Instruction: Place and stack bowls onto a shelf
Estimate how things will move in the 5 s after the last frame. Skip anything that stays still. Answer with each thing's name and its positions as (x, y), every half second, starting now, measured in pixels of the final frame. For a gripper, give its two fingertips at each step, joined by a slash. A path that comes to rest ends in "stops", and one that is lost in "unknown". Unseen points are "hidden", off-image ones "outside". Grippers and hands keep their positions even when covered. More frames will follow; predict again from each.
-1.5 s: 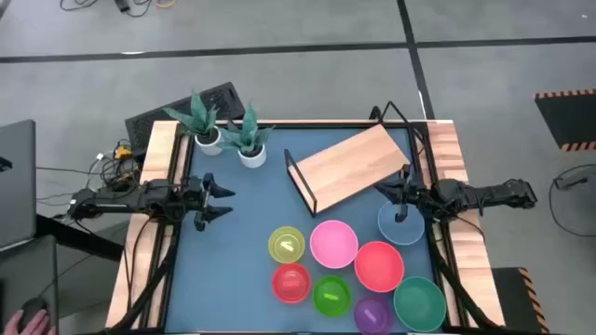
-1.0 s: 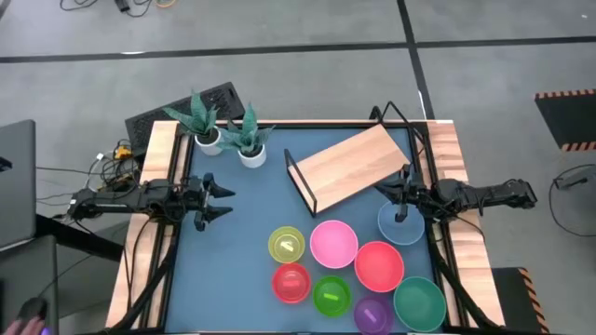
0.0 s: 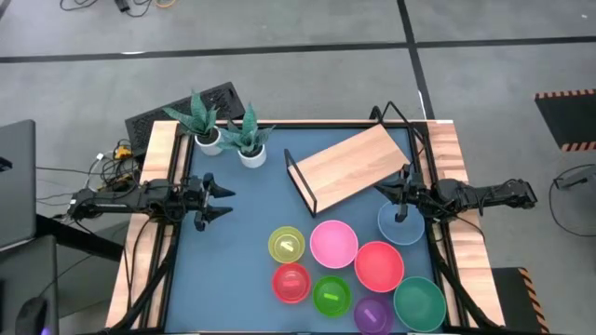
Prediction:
robot's left gripper: (236, 196)/(233, 209) (234, 187)/(234, 199) (232, 180)/(231, 185) (218, 164)/(209, 166) (227, 157)/(221, 161) (234, 158)/(226, 162) (230, 156)/(221, 162) (231, 156)/(223, 163) (234, 159)/(228, 166) (235, 158)/(230, 165) (250, 203)/(250, 209)
robot's right gripper: (374, 185)/(374, 184) (374, 185)/(374, 184) (374, 185)/(374, 184) (374, 185)/(374, 184) (374, 183)/(374, 183) (405, 156)/(405, 156) (406, 164)/(408, 162) (402, 196)/(409, 186) (396, 206)/(396, 194) (386, 205)/(388, 194) (379, 215)/(382, 205)

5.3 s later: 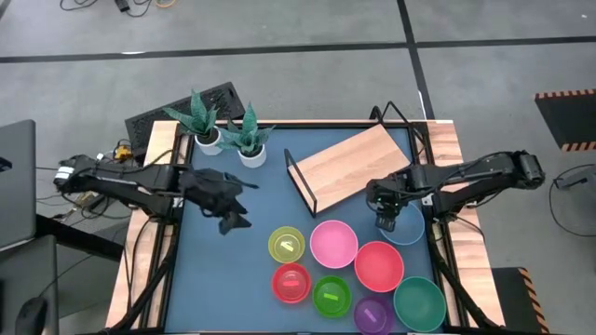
translucent yellow bowl: (287, 245) (287, 245) (287, 245) (287, 245) (287, 245) (287, 245) (287, 245) (287, 245) (284, 236) (297, 191) (335, 147)
robot's left gripper: (248, 213)/(252, 225) (251, 219)/(256, 231) (254, 217)/(259, 228) (238, 213)/(237, 224) (232, 210)/(231, 222) (232, 210)/(231, 223) (232, 210)/(231, 223) (232, 210)/(231, 223) (232, 210)/(231, 223) (232, 210)/(230, 223) (233, 204)/(233, 217)
robot's right gripper: (378, 215)/(381, 205) (352, 213)/(354, 202) (319, 236)/(317, 223) (276, 246)/(275, 234) (280, 236)/(280, 221) (279, 230)/(279, 215) (280, 233)/(280, 220) (284, 228)/(284, 225) (282, 216)/(282, 216) (295, 174)/(295, 173) (357, 124)/(357, 123)

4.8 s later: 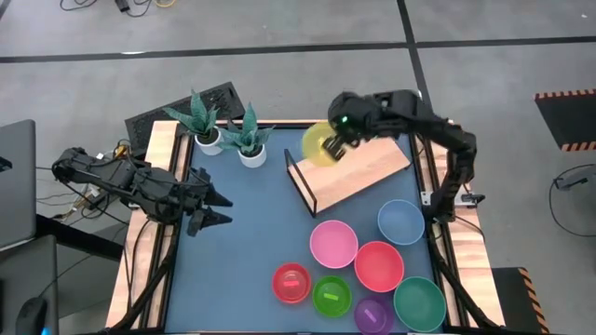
translucent yellow bowl: (322, 144) (354, 150) (375, 153) stops
robot's right gripper: (341, 128)/(342, 128) (380, 136)/(380, 136) (389, 167)/(389, 167) (392, 158)/(392, 159) (389, 163)/(390, 164) (388, 159)/(391, 163) (381, 144)/(392, 151) (331, 169)/(336, 166) (299, 220)/(303, 206) (284, 247)/(287, 231) (283, 267)/(284, 251)

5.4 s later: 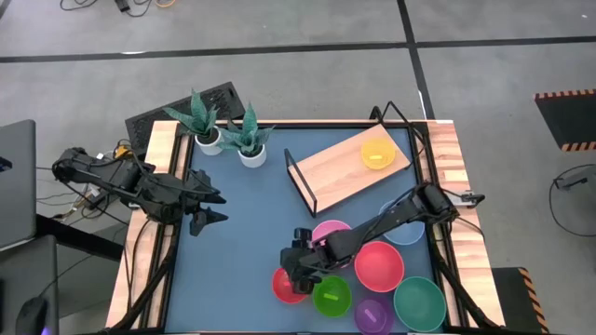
translucent red bowl: (292, 283) (292, 283) (287, 279) (275, 271) (324, 173) (366, 143) (377, 142) (380, 144) (381, 144) (379, 148) (377, 149)
robot's left gripper: (226, 203)/(228, 217) (226, 202)/(228, 217) (226, 202)/(228, 216) (225, 201)/(227, 216) (224, 196)/(227, 211) (223, 192)/(228, 206) stops
robot's right gripper: (287, 271)/(287, 256) (288, 273)/(288, 258) (292, 265)/(292, 260) (276, 255)/(276, 255) (347, 152)/(348, 151) (391, 141)/(391, 141) (388, 161)/(388, 161) (398, 153)/(398, 153) (392, 153)/(392, 153) (390, 152)/(392, 154) (387, 148)/(393, 153)

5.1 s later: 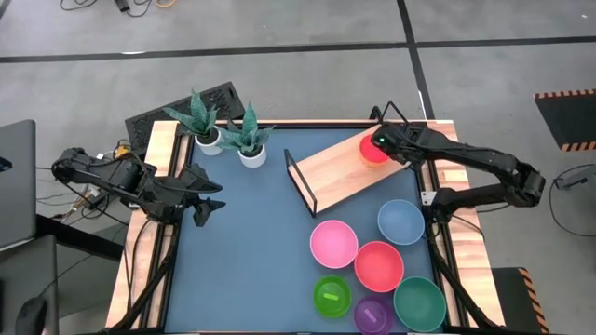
translucent purple bowl: (373, 316) (373, 316) (373, 316) (373, 316) (373, 316) (373, 316) (372, 309) (367, 272) (362, 234) (362, 193) (381, 145)
robot's right gripper: (385, 145)/(393, 151) (365, 166)/(372, 166) (345, 248)/(346, 240) (355, 285)/(356, 271) (359, 311)/(356, 295) (359, 312)/(355, 298) (362, 313)/(358, 299) (362, 306)/(362, 306) (372, 317)/(372, 316) (380, 176)/(380, 175) (392, 150)/(392, 150)

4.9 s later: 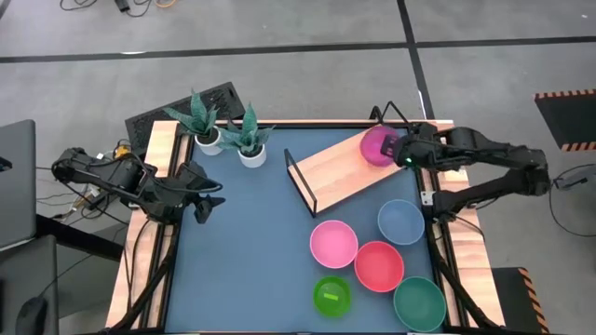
robot's right gripper: (395, 151)/(396, 151) (391, 152)/(392, 152) (390, 150)/(390, 150) (389, 151)/(389, 151) (388, 149)/(389, 150) (384, 144)/(390, 149) (381, 144)/(389, 151) (381, 145)/(390, 152) (339, 181)/(344, 180) (330, 280)/(332, 269) (321, 288)/(317, 274)

